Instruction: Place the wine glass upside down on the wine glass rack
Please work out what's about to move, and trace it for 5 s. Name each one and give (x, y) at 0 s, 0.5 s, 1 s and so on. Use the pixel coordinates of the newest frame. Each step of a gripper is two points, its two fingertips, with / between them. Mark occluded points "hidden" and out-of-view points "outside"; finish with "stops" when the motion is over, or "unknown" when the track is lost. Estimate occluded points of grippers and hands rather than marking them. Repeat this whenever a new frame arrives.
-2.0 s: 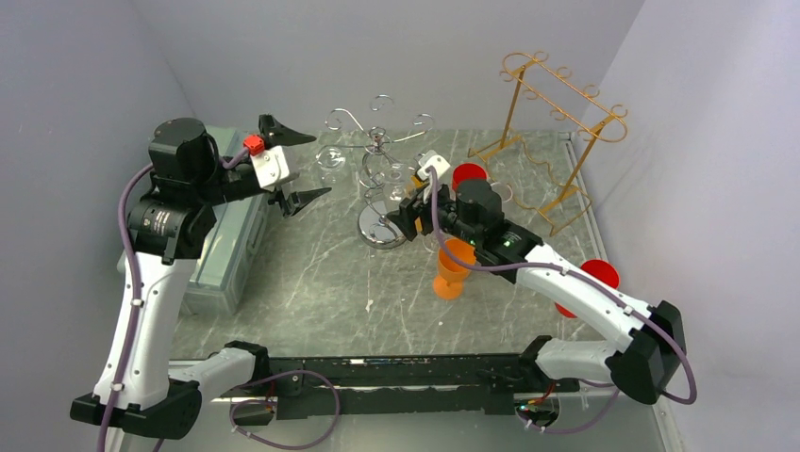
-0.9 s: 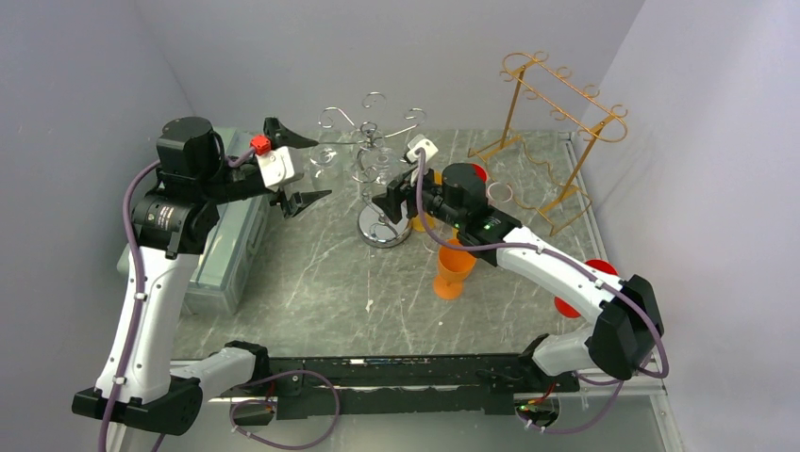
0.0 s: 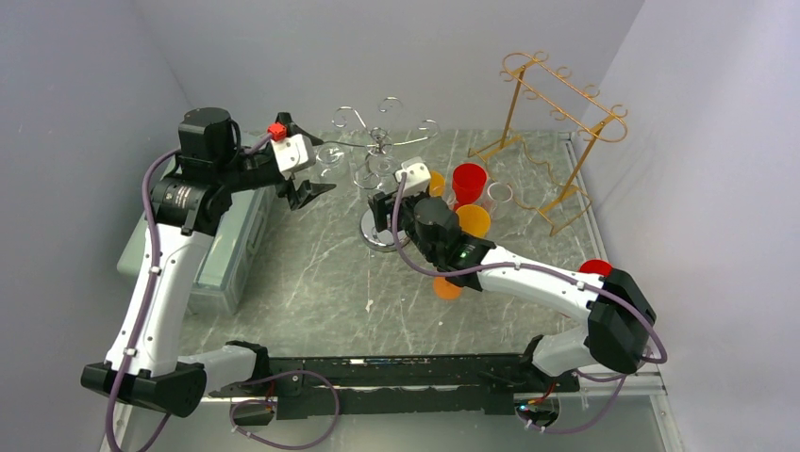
robot's left gripper: (323, 143)/(335, 185) (343, 152)/(348, 193) (351, 153)/(354, 191) (352, 153)/(355, 187) (339, 149)/(346, 190) (336, 148)/(345, 187) (339, 147)/(348, 186) (341, 143)/(351, 180) (342, 143)/(353, 179) (341, 141)/(351, 168) (346, 144)/(353, 163)
robot's right gripper: (372, 199)/(398, 188) (365, 202)/(392, 191) (358, 202)/(384, 190) (350, 207)/(375, 191) (352, 214)/(375, 197) (361, 211)/(384, 196) (361, 209)/(384, 194) (356, 207)/(379, 192) stops

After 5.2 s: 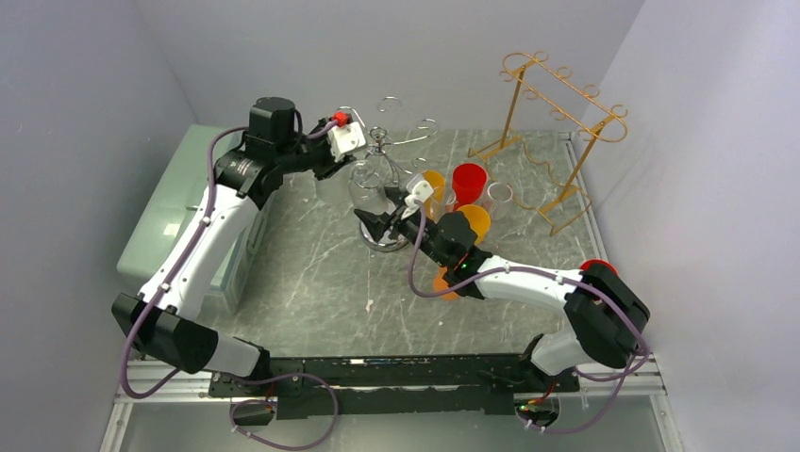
clear wine glass: (370, 182) (372, 182) (375, 182) (380, 185) (389, 189) (398, 193) (391, 194) (385, 204) (384, 199) (381, 195) (372, 192)
robot's left gripper: (349, 144)/(354, 158) (351, 147)/(354, 158) (350, 147)/(354, 157) (345, 134)/(356, 164) (341, 116)/(358, 158) (351, 129)/(362, 176) (365, 136)/(370, 180) (361, 152)/(366, 196) (359, 154)/(362, 179) (365, 163)/(362, 178) (363, 159)/(363, 172)
robot's right gripper: (355, 209)/(376, 189) (362, 210)/(383, 190) (368, 207)/(390, 190) (377, 207)/(400, 191) (385, 207)/(409, 191) (399, 223)/(420, 203) (377, 208)/(396, 186) (383, 235)/(398, 209) (393, 238)/(407, 209) (379, 225)/(394, 195) (361, 220)/(377, 192)

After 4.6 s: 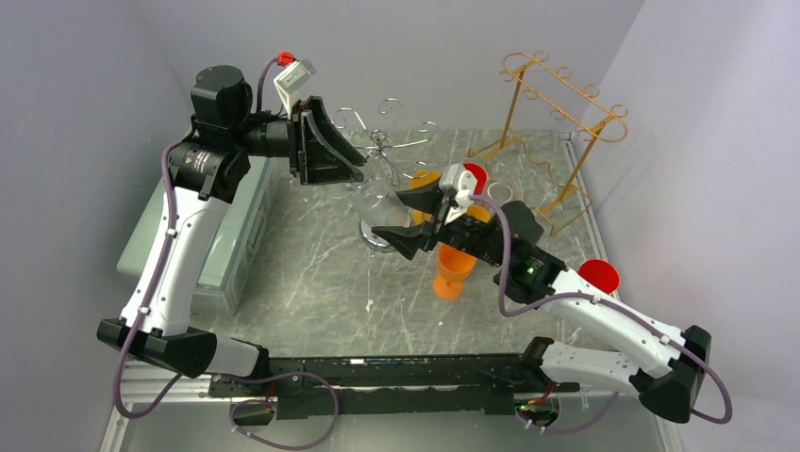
clear wine glass: (378, 196) (370, 191) (370, 181) (374, 171) (379, 165) (367, 173) (363, 176) stops
robot's left gripper: (365, 162)/(362, 176) (364, 158)/(364, 172) (373, 161)/(374, 186) (359, 167)/(363, 202) (365, 156)/(370, 180) (366, 159)/(374, 182) (364, 169)/(364, 169) (361, 164)/(361, 165) (367, 182)/(367, 183) (367, 176)/(367, 177) (366, 174)/(366, 175)
robot's right gripper: (374, 224)/(389, 195) (359, 217)/(375, 190) (357, 207)/(375, 182) (365, 199)/(384, 176) (356, 196)/(374, 175) (342, 208)/(357, 186) (339, 210)/(352, 188) (334, 206)/(347, 183) (332, 200)/(344, 168) (339, 217)/(349, 181) (337, 213)/(342, 187)

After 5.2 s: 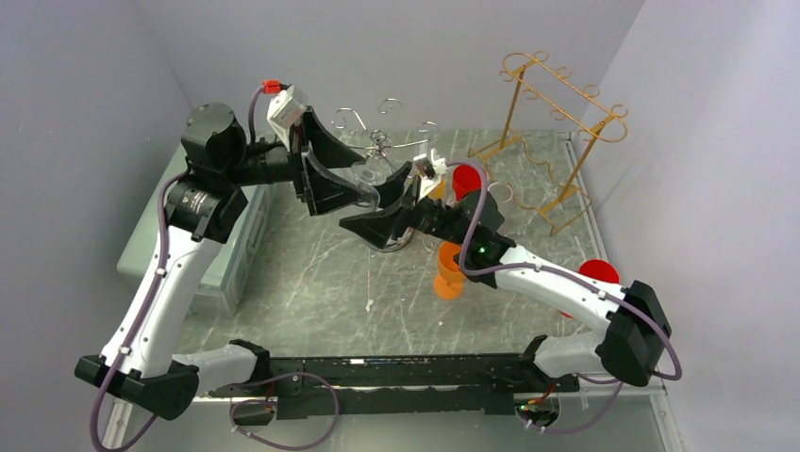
chrome wine glass rack: (382, 174) (382, 174) (382, 174) (382, 174) (381, 173) (379, 172) (366, 170) (351, 170) stops
clear wine glass: (368, 182) (381, 192) (387, 196) (386, 196) (386, 196) stops
small clear wine glass: hidden (330, 175) (330, 175) (329, 175) (329, 177) (330, 179) (321, 183) (308, 187) stops
robot's left gripper: (364, 161)/(369, 193) (339, 124)/(362, 157) (360, 127)/(377, 146) (362, 125)/(379, 152) (373, 131)/(384, 153) (377, 135)/(377, 135) (361, 137)/(361, 138) (333, 132)/(334, 133) (347, 128)/(347, 128) (344, 134)/(345, 134) (343, 137)/(343, 137)
robot's right gripper: (341, 217)/(349, 193) (377, 226)/(394, 205) (373, 226)/(393, 207) (371, 217)/(391, 201) (369, 220)/(389, 203) (370, 222)/(390, 205) (366, 225)/(385, 207) (358, 222)/(376, 203) (357, 219)/(376, 199) (367, 219)/(386, 199) (369, 215)/(388, 196)

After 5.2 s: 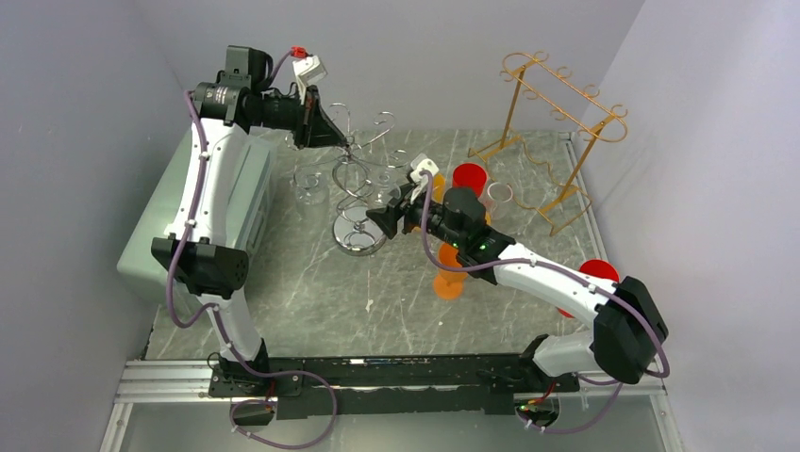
clear wine glass: (379, 194) (367, 192) (361, 187) (354, 188) (357, 191) stops
robot's left gripper: (346, 141)/(346, 141) (352, 146)/(352, 146) (349, 142)/(349, 142) (353, 145)/(353, 145) (354, 145)/(354, 145) (352, 141)/(352, 142) (352, 141)/(352, 141) (352, 141)/(352, 141) (352, 141)/(352, 141) (350, 133)/(355, 147) (333, 112)/(350, 143)
robot's right gripper: (368, 211)/(387, 192) (357, 212)/(375, 193) (350, 208)/(369, 189) (338, 218)/(355, 195) (344, 221)/(361, 197) (343, 217)/(359, 191) (350, 216)/(368, 191) (351, 213)/(370, 191) (349, 217)/(374, 191) (369, 219)/(398, 189) (389, 132)/(424, 113)

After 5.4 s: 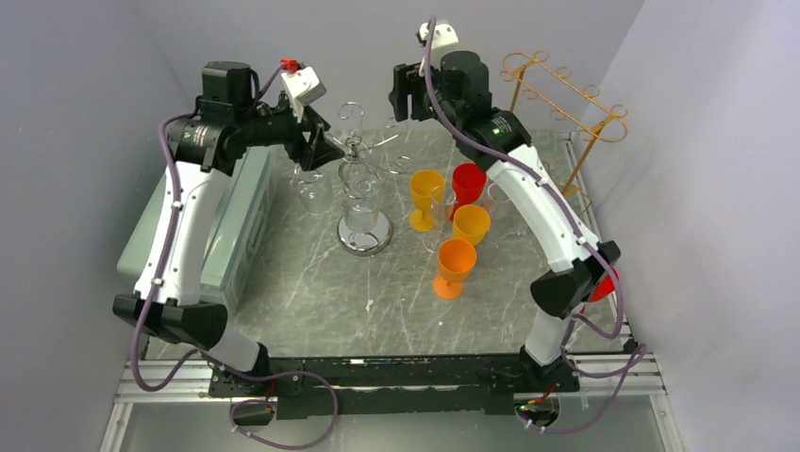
clear wine glass: (361, 195) (361, 195) (361, 197) (356, 194) (330, 182) (324, 177) (319, 172) (316, 170) stops
small clear wine glass: (311, 189) (310, 189) (314, 189) (311, 178) (300, 155) (302, 148) (304, 143) (305, 138) stops
robot's left gripper: (330, 128)/(344, 153) (342, 138)/(351, 157) (348, 142)/(352, 149) (350, 136)/(354, 143) (343, 126)/(349, 136) (337, 116)/(348, 131) (328, 103)/(351, 132) (317, 98)/(343, 128) (279, 104)/(313, 134) (282, 131)/(314, 160) (287, 134)/(318, 165)
robot's right gripper: (392, 95)/(421, 88) (398, 120)/(413, 117) (404, 122)/(407, 122) (409, 123)/(412, 123) (410, 132)/(413, 132) (407, 140)/(410, 140) (413, 143)/(432, 144) (450, 136)/(472, 139) (469, 179)/(490, 183) (477, 221)/(496, 225) (488, 230)/(489, 230)

